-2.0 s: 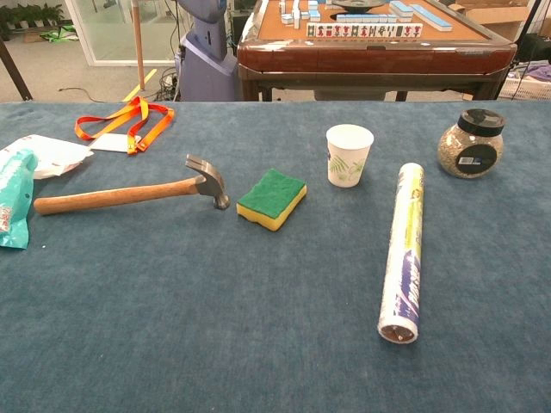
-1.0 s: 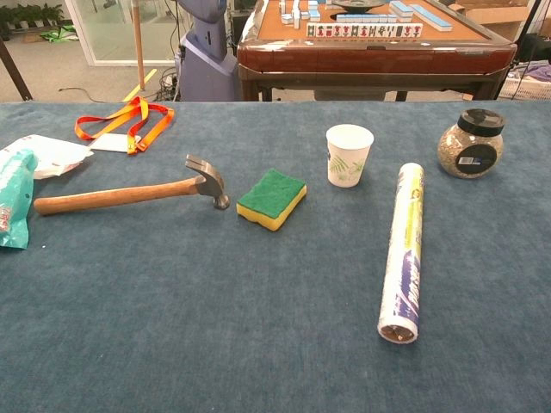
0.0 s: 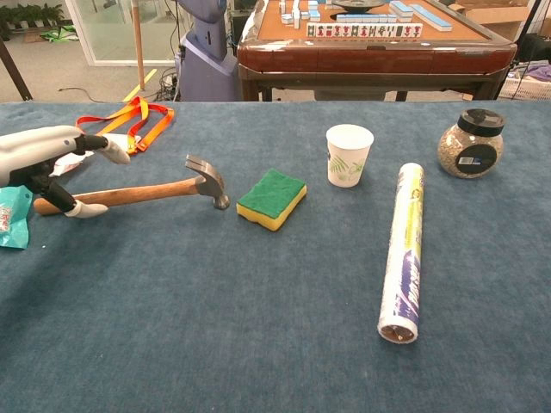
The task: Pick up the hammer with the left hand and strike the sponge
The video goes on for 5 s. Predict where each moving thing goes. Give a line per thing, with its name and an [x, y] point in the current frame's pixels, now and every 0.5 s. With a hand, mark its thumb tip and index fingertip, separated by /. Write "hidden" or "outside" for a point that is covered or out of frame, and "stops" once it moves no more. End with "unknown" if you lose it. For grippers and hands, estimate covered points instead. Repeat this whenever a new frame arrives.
claw hammer with wooden handle: [142, 191] [142, 191] [142, 191] [142, 191] [142, 191] [142, 190] [142, 189] [144, 184] [149, 174] [161, 162] [177, 153]
white five-fingered robot hand: [107, 208]/[128, 162] [124, 208]/[141, 171] [137, 207]/[149, 178] [146, 204]/[154, 183] [153, 200]/[155, 185] [156, 195]/[155, 184] [157, 193]/[154, 182] [161, 188]/[158, 177] [169, 176]/[165, 167] [182, 162]/[178, 153] [195, 153]/[194, 141]

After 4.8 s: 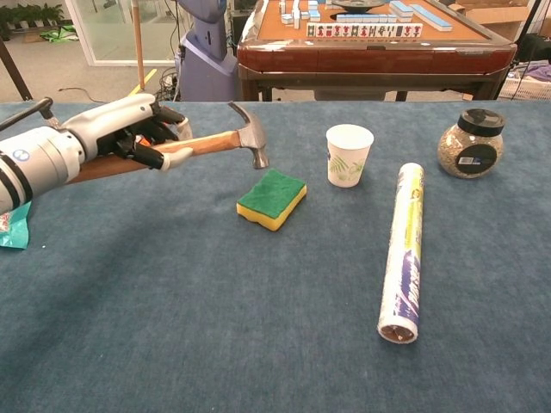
claw hammer with wooden handle: [172, 152] [184, 153] [192, 158] [190, 152] [186, 163] [184, 160] [185, 149] [184, 164] [164, 155] [137, 161] [134, 185]
white five-fingered robot hand: [192, 151]/[189, 140] [201, 156]/[202, 142] [208, 163]/[211, 148] [207, 157]/[211, 141] [207, 169]/[211, 153] [206, 167]/[210, 151] [205, 154]/[209, 137] [210, 170]/[213, 154] [186, 161]/[189, 145] [160, 167]/[162, 151] [126, 163]/[142, 130]

